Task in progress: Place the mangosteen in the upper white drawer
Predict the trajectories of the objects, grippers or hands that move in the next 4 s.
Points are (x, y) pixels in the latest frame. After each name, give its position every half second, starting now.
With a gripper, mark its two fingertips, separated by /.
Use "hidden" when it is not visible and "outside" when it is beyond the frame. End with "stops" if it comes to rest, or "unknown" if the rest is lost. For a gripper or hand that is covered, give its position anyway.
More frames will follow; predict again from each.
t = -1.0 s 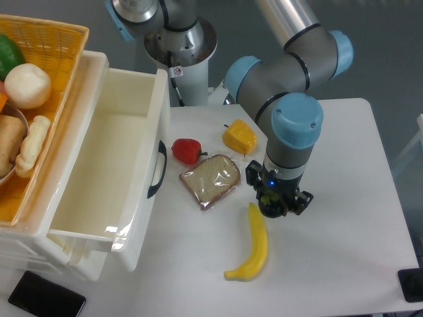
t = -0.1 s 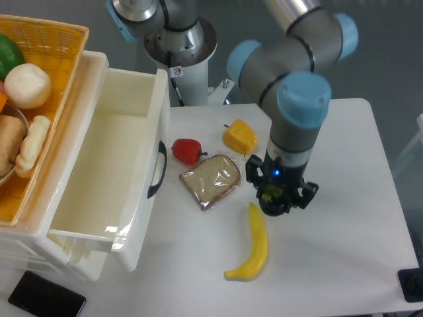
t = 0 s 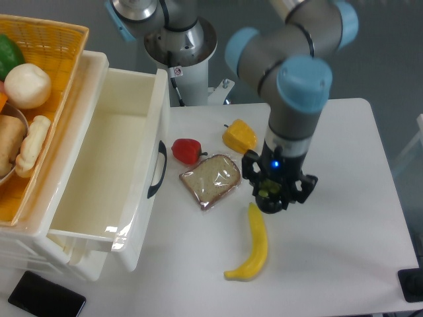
dark mangosteen with green cap: (270, 198) (212, 163) (140, 134) (131, 142) (122, 150) (116, 160) (119, 178) stops
gripper: (276, 204)/(267, 200) (214, 170)/(203, 166) (127, 137)/(118, 131) (123, 152)/(115, 145) (124, 154)/(118, 147) (120, 162)/(113, 151) (126, 170)/(106, 136) (117, 169)/(99, 134) (178, 169)/(147, 140)

